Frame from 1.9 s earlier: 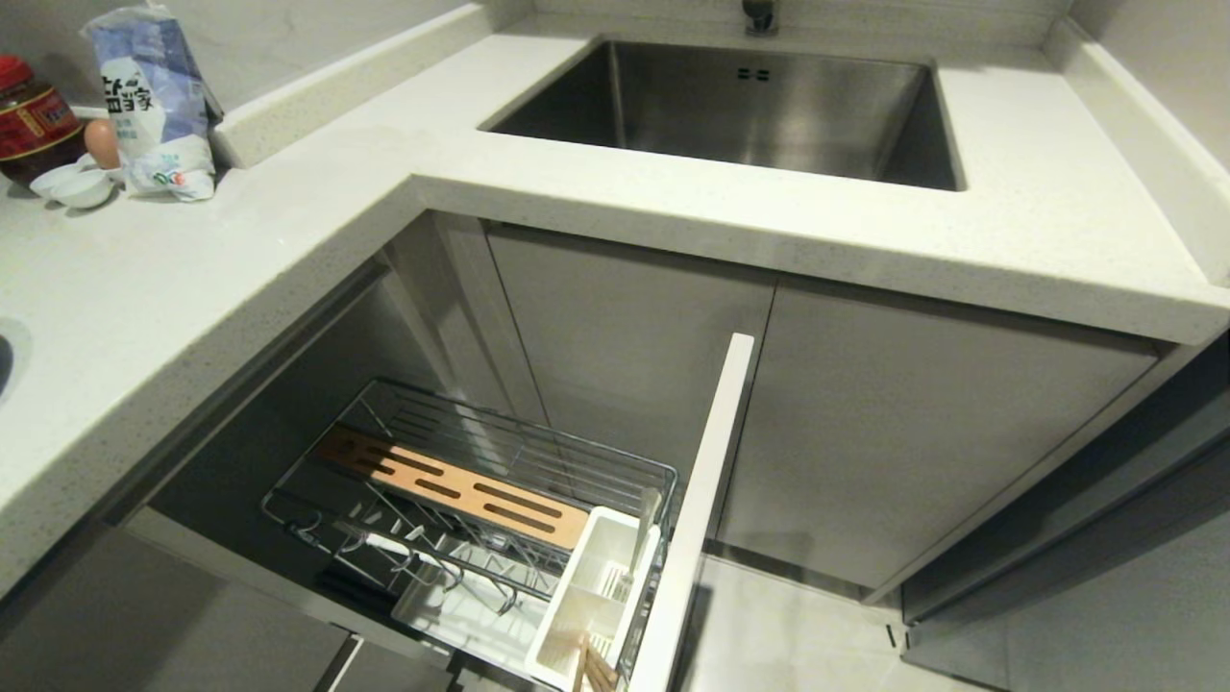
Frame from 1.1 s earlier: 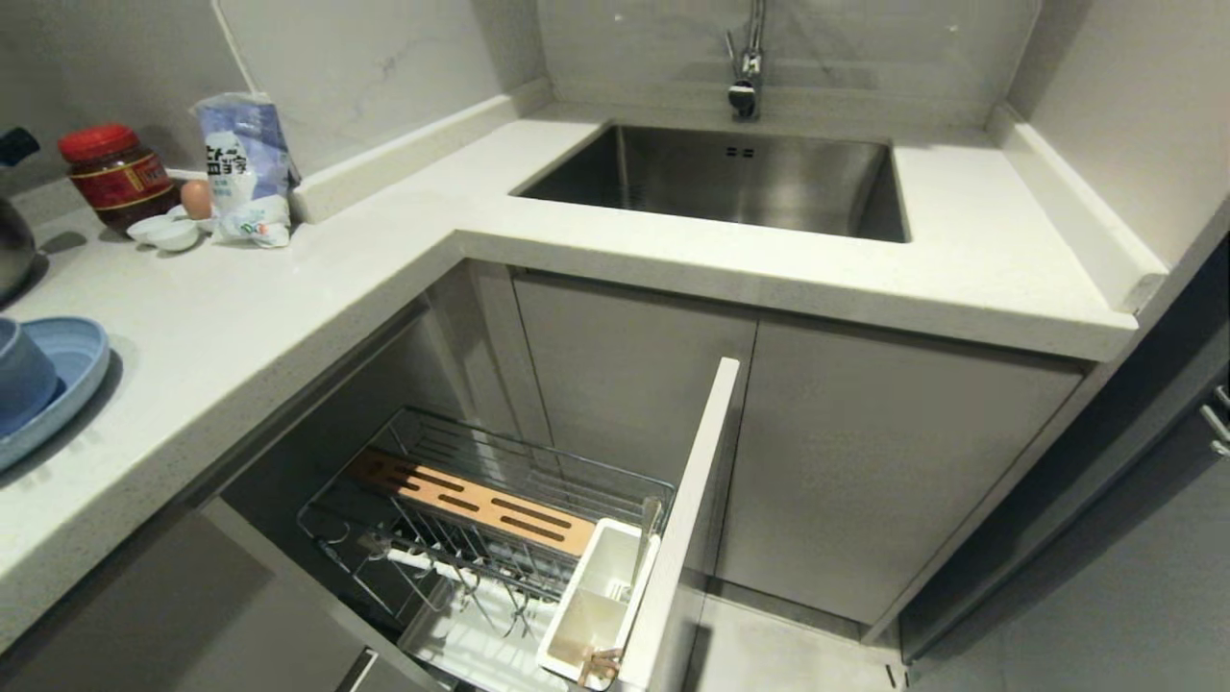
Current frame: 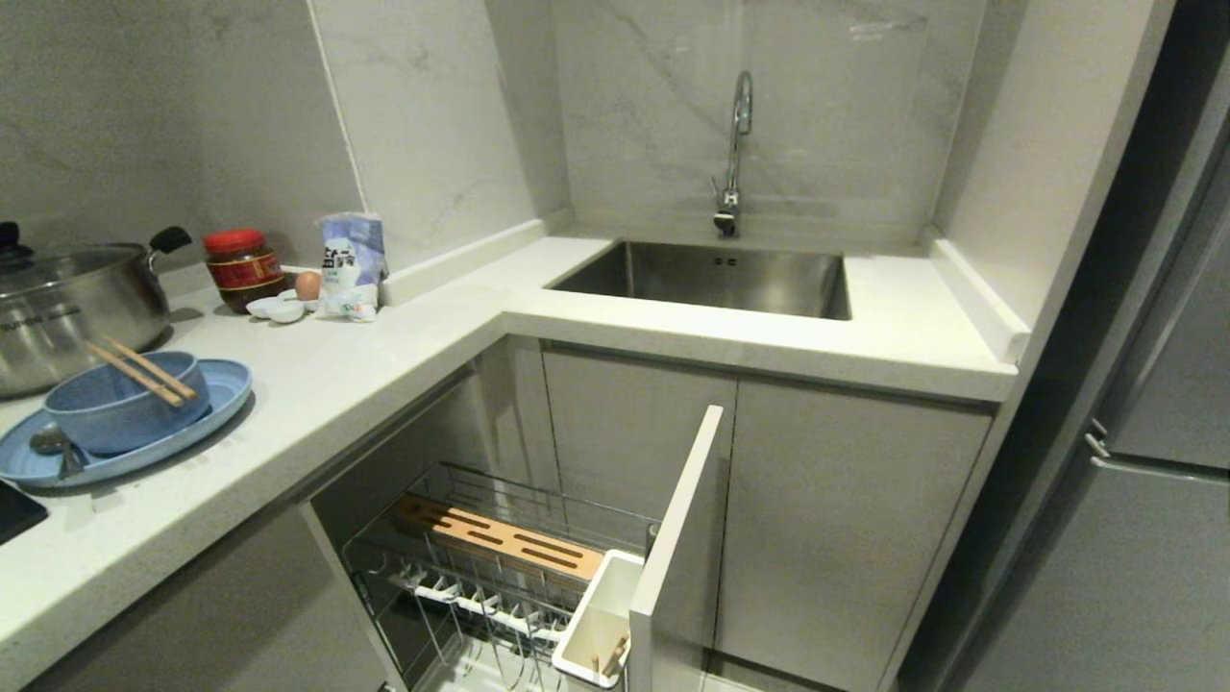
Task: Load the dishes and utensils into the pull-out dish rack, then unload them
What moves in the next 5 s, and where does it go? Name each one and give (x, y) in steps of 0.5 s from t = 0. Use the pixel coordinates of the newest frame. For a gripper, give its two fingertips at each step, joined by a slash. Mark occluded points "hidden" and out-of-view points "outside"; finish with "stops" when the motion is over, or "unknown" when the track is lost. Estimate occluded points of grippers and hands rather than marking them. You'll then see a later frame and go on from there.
robot's left gripper: outside outside outside outside outside (5, 120)/(6, 119) (594, 451)/(596, 451) (714, 546)/(715, 546) (703, 531)/(705, 532) (692, 548)/(693, 549) (664, 532)/(665, 532)

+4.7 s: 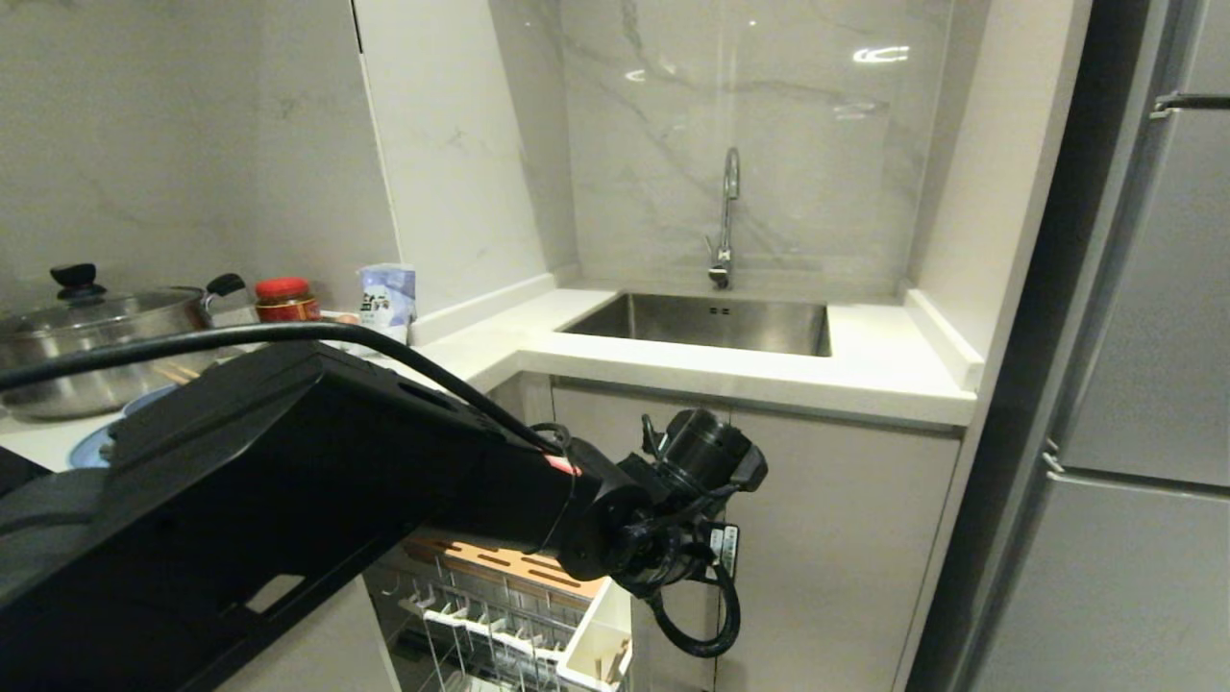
pull-out dish rack drawer: (573, 594) (548, 590) (523, 586) (497, 582) (470, 572) (453, 563) (440, 556) stops
robot's left gripper: (684, 544)/(685, 545) (657, 527)/(659, 527) (607, 508)/(608, 508) (544, 482)/(545, 483) (493, 456)/(494, 457) (457, 444)/(458, 445) (479, 456)/(480, 457) (481, 404)/(482, 404) (360, 293)/(362, 293) outside outside

